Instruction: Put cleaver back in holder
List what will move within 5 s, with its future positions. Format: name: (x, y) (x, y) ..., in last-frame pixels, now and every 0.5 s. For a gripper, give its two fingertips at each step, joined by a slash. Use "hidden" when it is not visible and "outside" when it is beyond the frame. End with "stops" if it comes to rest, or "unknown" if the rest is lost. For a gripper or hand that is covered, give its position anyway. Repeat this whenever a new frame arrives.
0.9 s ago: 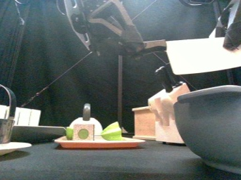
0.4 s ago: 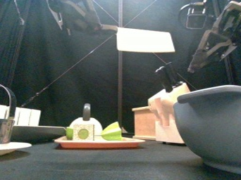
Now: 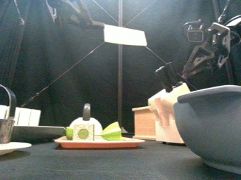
cleaver with black handle: (119, 34) (122, 42) (130, 58) (138, 74) (139, 75) (139, 74) (140, 76) (143, 78) (148, 81) (154, 85) (159, 88)
wooden knife block: (173, 115) (173, 115) (175, 115) (176, 115) (178, 115) stops
left gripper: (91, 26)/(87, 28) (97, 26)/(92, 29) (107, 40)/(103, 42) (118, 54)/(113, 55) (119, 56)/(115, 57) (120, 54)/(115, 55) (121, 55)/(116, 57) (123, 57)/(118, 59) (131, 60)/(126, 61) (140, 62)/(135, 63) (147, 64)/(142, 65)
right gripper: (185, 79)/(182, 77) (185, 83)/(183, 81) (187, 85)/(183, 82) (189, 86)/(183, 82) (192, 87)/(185, 82) (193, 87)/(185, 82) (194, 88)/(186, 83) (196, 90)/(187, 85) stops

